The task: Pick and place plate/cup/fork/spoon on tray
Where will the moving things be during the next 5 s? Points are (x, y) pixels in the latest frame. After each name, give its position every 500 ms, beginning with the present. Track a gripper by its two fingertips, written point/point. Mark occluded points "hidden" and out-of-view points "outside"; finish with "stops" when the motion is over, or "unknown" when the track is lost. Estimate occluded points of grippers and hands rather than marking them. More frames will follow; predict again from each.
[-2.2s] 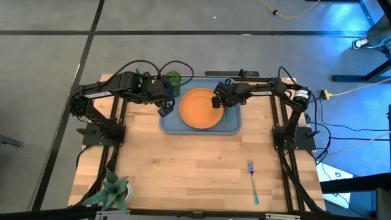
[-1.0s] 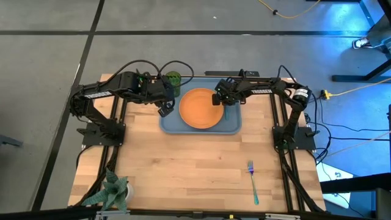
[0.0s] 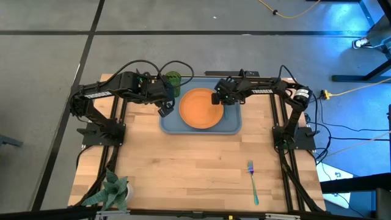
robot's left gripper: (164, 93)/(165, 95) (164, 93)/(165, 95) (164, 93)/(165, 95) (164, 95)/(165, 97) (165, 103)/(166, 104) (166, 110)/(167, 112) (166, 113)/(166, 115) stops
robot's right gripper: (223, 102)/(225, 102) (224, 102)/(225, 102) (225, 103)/(227, 103) (236, 120)/(237, 119) (251, 162)/(252, 161) (262, 174)/(262, 174) (265, 181)/(266, 181) (255, 181)/(258, 180) (251, 176)/(253, 176) stops

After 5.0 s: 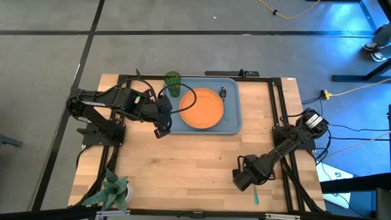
iridescent fork: (254, 182) (254, 182) (254, 182) (254, 182) (252, 178) (246, 165) (239, 143) (234, 117) (234, 100) stops
robot's right gripper: (251, 179)/(253, 179) (255, 179)/(257, 179) (252, 179)/(254, 179) (252, 176)/(252, 176) (251, 174)/(251, 174) (244, 163)/(245, 163) (237, 140)/(237, 140) (231, 114)/(231, 114) (233, 96)/(233, 96) stops

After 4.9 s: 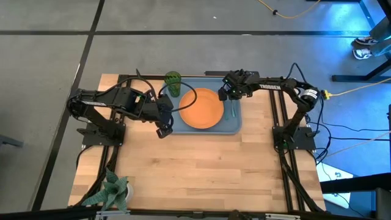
robot's left gripper: (168, 114)/(169, 116) (168, 114)/(169, 116) (168, 114)/(169, 116) (168, 114)/(169, 116) (168, 114)/(169, 116) (168, 114)/(169, 116) (166, 114)/(167, 116) (160, 113)/(160, 113) (168, 123)/(168, 123) (172, 125)/(172, 125) (171, 128)/(171, 128)
robot's right gripper: (231, 97)/(231, 97) (230, 99)/(230, 99) (230, 99)/(230, 99) (230, 99)/(230, 99) (232, 100)/(232, 100) (231, 100)/(233, 100) (232, 96)/(235, 96) (235, 106)/(235, 106) (234, 118)/(234, 118) (233, 125)/(233, 125) (234, 128)/(234, 128)

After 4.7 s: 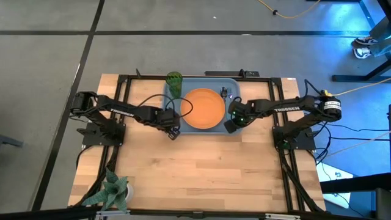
blue tray: (202, 106) (202, 106) (200, 108) (200, 112) (200, 118) (200, 124) (199, 131) (198, 135) stops
orange plate: (203, 108) (203, 108) (202, 110) (201, 114) (201, 120) (201, 127) (200, 134) (199, 139) stops
green cup: (175, 84) (175, 84) (172, 87) (172, 91) (171, 97) (171, 102) (170, 108) (169, 112) stops
spoon with teal handle: (225, 103) (225, 103) (224, 104) (224, 108) (224, 114) (225, 121) (225, 127) (224, 132) stops
iridescent fork: (232, 103) (232, 103) (230, 105) (230, 108) (231, 114) (231, 121) (231, 127) (231, 133) stops
robot's left gripper: (171, 126)/(171, 126) (170, 130)/(170, 130) (170, 133)/(170, 133) (169, 137)/(169, 137) (168, 144)/(168, 144) (166, 150)/(166, 150) (164, 156)/(164, 156) (161, 161)/(161, 161) (161, 161)/(161, 161) (168, 162)/(168, 162) (165, 136)/(165, 136)
robot's right gripper: (233, 126)/(233, 126) (234, 129)/(234, 129) (234, 131)/(234, 131) (234, 136)/(234, 136) (235, 143)/(235, 143) (237, 150)/(237, 150) (236, 156)/(236, 156) (233, 163)/(233, 163) (232, 162)/(232, 162) (229, 156)/(229, 156) (231, 140)/(231, 140)

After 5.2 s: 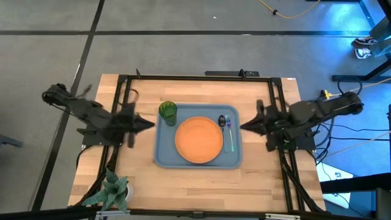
robot's left gripper: (156, 126)/(156, 126) (133, 112)/(133, 112) (113, 97)/(113, 97) (121, 101)/(121, 101) (135, 112)/(135, 112) (144, 120)/(144, 120) (149, 127)/(149, 127) (152, 133)/(152, 133) stops
robot's right gripper: (239, 128)/(239, 128) (260, 115)/(260, 115) (279, 108)/(279, 108) (278, 111)/(278, 111) (263, 122)/(263, 122) (254, 131)/(254, 131) (249, 134)/(249, 134) stops

